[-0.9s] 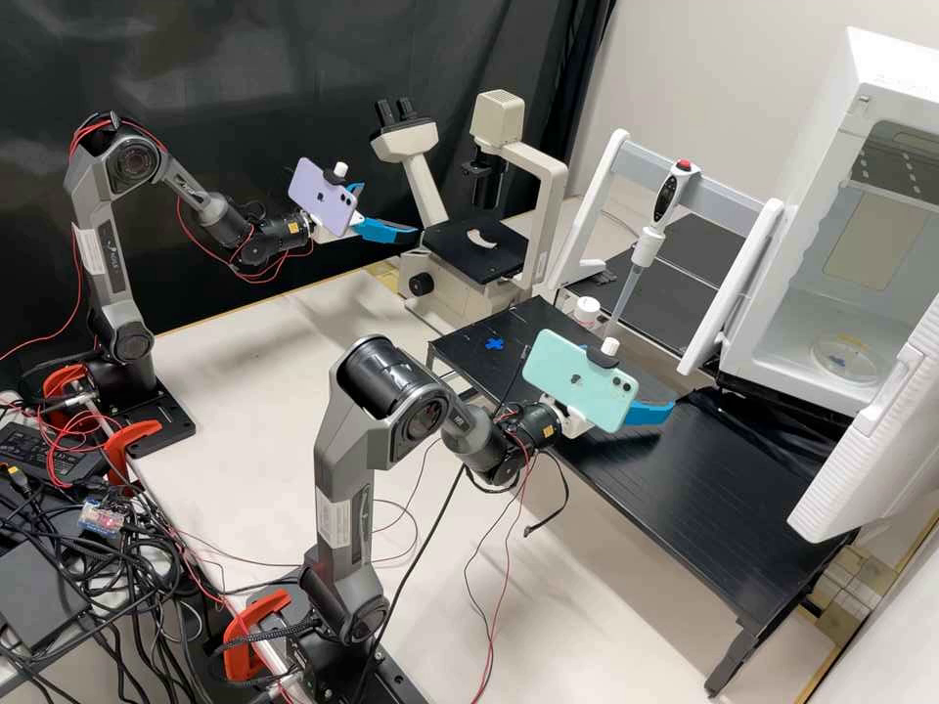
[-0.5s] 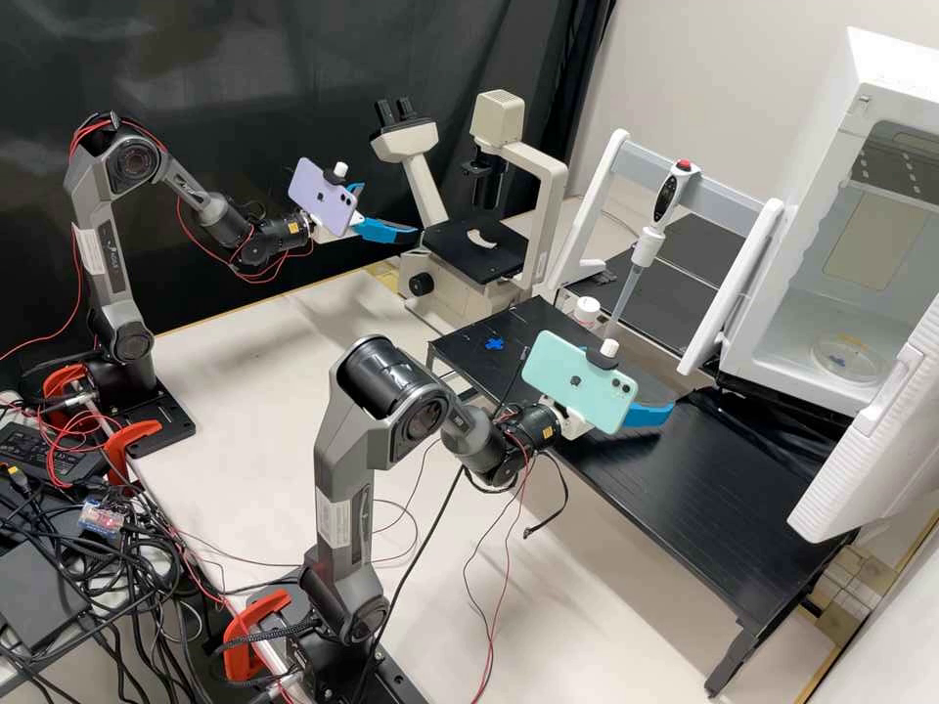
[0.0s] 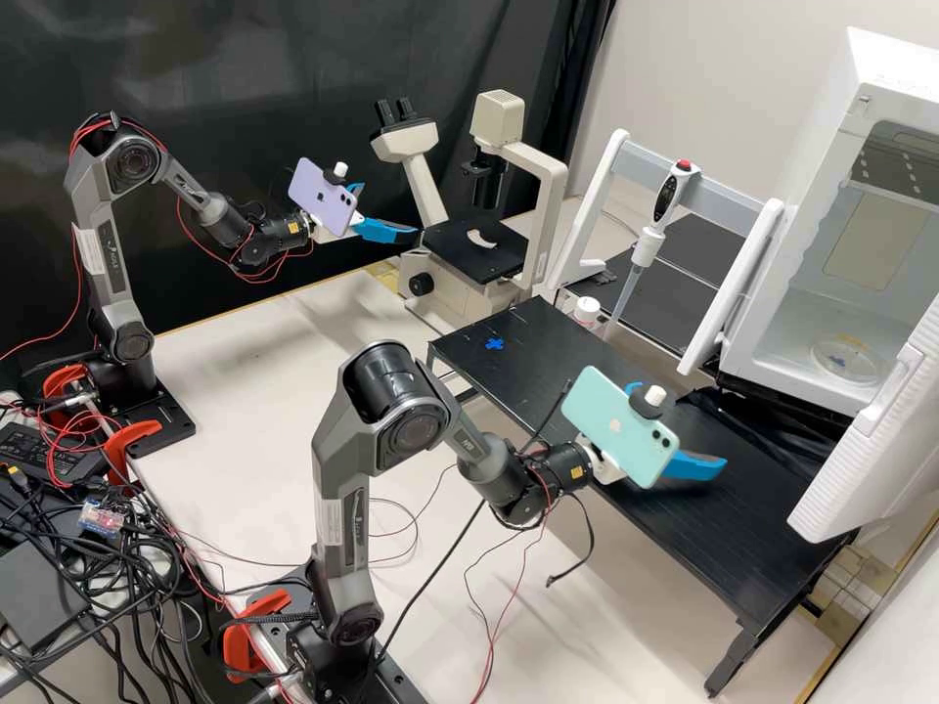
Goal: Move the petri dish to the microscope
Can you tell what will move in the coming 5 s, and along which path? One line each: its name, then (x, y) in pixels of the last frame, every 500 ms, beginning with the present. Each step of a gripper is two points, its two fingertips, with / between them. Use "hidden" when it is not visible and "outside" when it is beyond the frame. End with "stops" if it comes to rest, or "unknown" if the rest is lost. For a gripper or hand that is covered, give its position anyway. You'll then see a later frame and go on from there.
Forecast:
clear petri dish: (847, 359) (847, 359) (847, 359) (847, 359) (847, 359) (847, 359) (847, 359) (847, 357) (846, 359) (844, 371) (842, 384)
robot's right gripper: (717, 464)/(646, 394) (815, 457)/(742, 376) (866, 410)/(790, 334) (873, 391)/(794, 331) (887, 390)/(808, 330) (893, 396)/(815, 334) (884, 377)/(830, 341) (877, 375)/(824, 338) (871, 378)/(818, 341) (868, 386)/(816, 347) (875, 411)/(822, 367)

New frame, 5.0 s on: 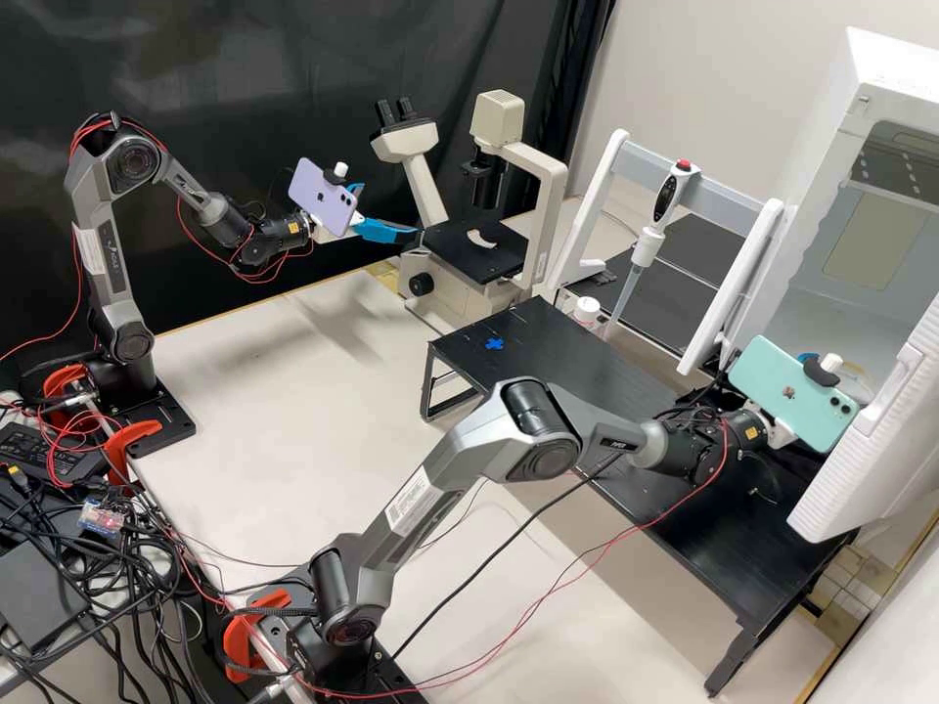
clear petri dish: (842, 384) (792, 376) (698, 347) (567, 299) (478, 270) (448, 257) hidden hidden hidden hidden hidden
robot's right gripper: (875, 411)/(822, 367) (841, 413)/(786, 365) (737, 377)/(680, 333) (587, 305)/(526, 283) (505, 268)/(447, 259) (484, 257)/(429, 250) (492, 253)/(441, 244) (496, 254)/(447, 244) (507, 250)/(460, 238) (512, 254)/(466, 241) (524, 256)/(453, 238)

